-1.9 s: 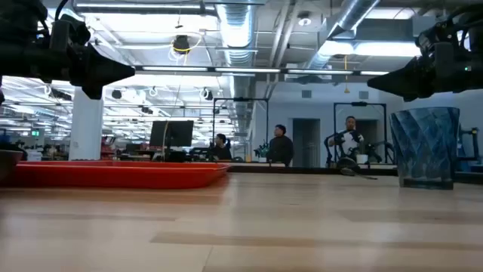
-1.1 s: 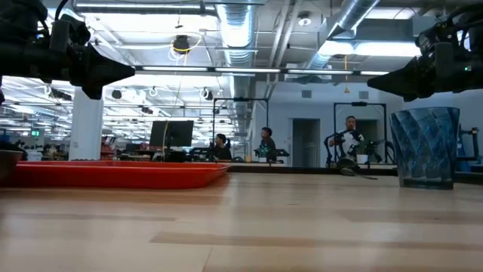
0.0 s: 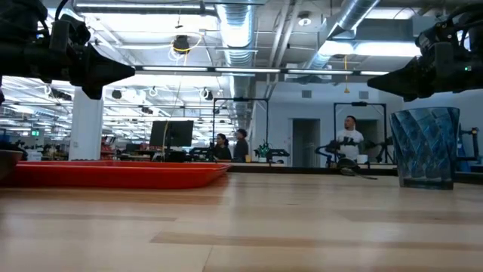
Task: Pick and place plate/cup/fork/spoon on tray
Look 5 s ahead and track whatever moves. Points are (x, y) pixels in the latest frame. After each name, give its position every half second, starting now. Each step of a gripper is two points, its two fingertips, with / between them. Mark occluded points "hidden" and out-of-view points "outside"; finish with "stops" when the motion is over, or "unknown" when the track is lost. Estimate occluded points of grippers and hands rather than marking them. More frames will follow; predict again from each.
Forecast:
robot's right gripper: (368, 85)/(368, 86) (368, 86)/(368, 86) (368, 85)/(368, 86) (369, 68)/(369, 71) (366, 36)/(366, 36) (320, 44)/(321, 45) (279, 77)/(279, 77) (228, 97)/(231, 102) (222, 153)/(237, 163) (220, 159)/(233, 168) (221, 161)/(236, 170)

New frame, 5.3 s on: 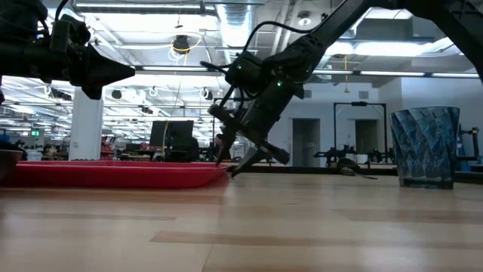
red plastic tray: (113, 173) (113, 173) (123, 172) (140, 163) (195, 154) (227, 163) (229, 176) (229, 176) (229, 176) (234, 176) (245, 174)
robot's left gripper: (134, 74)/(134, 74) (134, 74)/(134, 74) (134, 74)/(134, 74) (134, 74)/(134, 74) (134, 74)/(134, 74) (135, 75)/(135, 75) (135, 75)/(135, 75) (135, 75)/(135, 75) (135, 75)/(135, 75) (135, 75)/(135, 75) (137, 86)/(137, 86)
robot's right gripper: (216, 165)/(232, 175) (222, 167)/(229, 171) (229, 163)/(232, 165) (233, 153)/(235, 154) (256, 131)/(258, 132) (269, 134)/(271, 135) (263, 152)/(263, 152) (270, 155)/(276, 159) (272, 172)/(278, 176) (278, 169)/(279, 170) (260, 159)/(260, 159)

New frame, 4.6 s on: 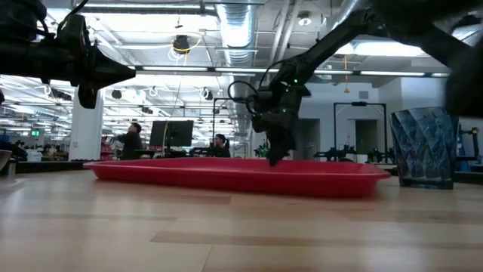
red plastic tray: (237, 175) (248, 174) (244, 173) (241, 172) (242, 173) (241, 177) stops
robot's left gripper: (135, 75)/(135, 75) (137, 90)/(137, 90) (138, 93)/(138, 93) (138, 92)/(138, 92) (138, 92)/(138, 92) (138, 92)/(138, 92) (137, 93)/(137, 93) (132, 106)/(132, 106) (128, 125)/(128, 125) (130, 135)/(130, 135) (114, 166)/(114, 166)
robot's right gripper: (275, 166)/(276, 166) (256, 158)/(256, 159) (243, 155)/(243, 155) (247, 159)/(247, 159) (246, 161)/(246, 161) (242, 162)/(242, 162) (240, 119)/(241, 120) (234, 83)/(234, 84) (281, 75)/(281, 75) (302, 77)/(302, 77) (299, 89)/(299, 89)

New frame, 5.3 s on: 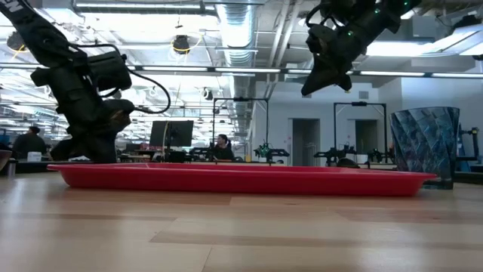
blue patterned cup: (426, 147) (426, 147) (426, 147) (426, 147) (426, 147) (426, 147) (442, 121) (384, 93) (315, 109) (277, 134) (268, 144)
robot's left gripper: (115, 170)/(115, 170) (102, 173)/(102, 173) (113, 123)/(113, 123) (125, 98)/(125, 98) (125, 99)/(125, 99) (127, 100)/(127, 100) (128, 100)/(128, 100) (137, 78)/(137, 78) (141, 79)/(141, 79) (142, 87)/(142, 87) (143, 89)/(143, 89)
robot's right gripper: (301, 91)/(301, 91) (302, 92)/(302, 92) (357, 81)/(357, 82) (449, 81)/(444, 87) (451, 111)/(437, 114) (443, 127)/(438, 127) (450, 94)/(449, 95) (390, 65)/(389, 65) (320, 91)/(320, 91) (288, 120)/(287, 120) (279, 128)/(276, 128)

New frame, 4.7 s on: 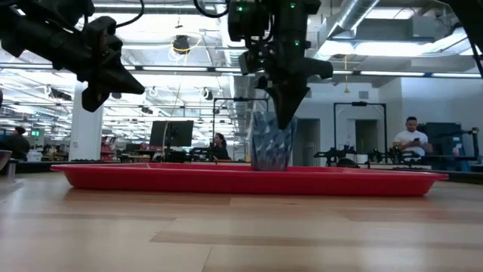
blue patterned cup: (272, 144) (266, 144) (263, 144) (263, 144) (263, 144) (263, 144) (262, 143) (247, 138) (200, 127) (171, 131) (168, 141)
robot's left gripper: (143, 90)/(143, 90) (143, 89)/(143, 89) (157, 83)/(157, 83) (204, 65)/(204, 65) (251, 80)/(252, 77) (260, 100)/(261, 98) (256, 118)/(256, 118) (251, 122)/(251, 122) (208, 94)/(208, 94) (180, 121)/(180, 121) (183, 124)/(183, 124)
robot's right gripper: (287, 129)/(286, 129) (272, 124)/(268, 123) (272, 66)/(271, 67) (293, 69)/(293, 69) (309, 57)/(309, 58) (311, 57)/(311, 57) (310, 55)/(310, 56) (309, 54)/(309, 54) (309, 53)/(309, 54) (307, 59)/(307, 59) (304, 60)/(304, 60)

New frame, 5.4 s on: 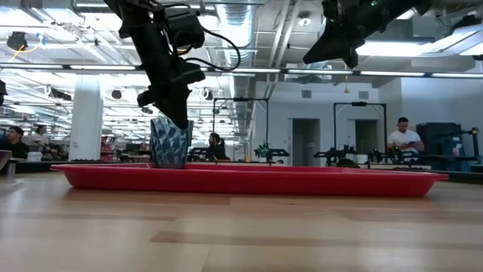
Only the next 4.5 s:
robot's left gripper: (184, 128)/(184, 128) (187, 119)/(192, 117) (191, 62)/(193, 60) (165, 38)/(165, 38) (156, 56)/(156, 56) (155, 59)/(155, 59) (154, 61)/(154, 61) stops
robot's right gripper: (304, 60)/(304, 60) (304, 60)/(304, 61) (313, 64)/(313, 64) (372, 70)/(372, 71) outside outside outside outside outside outside

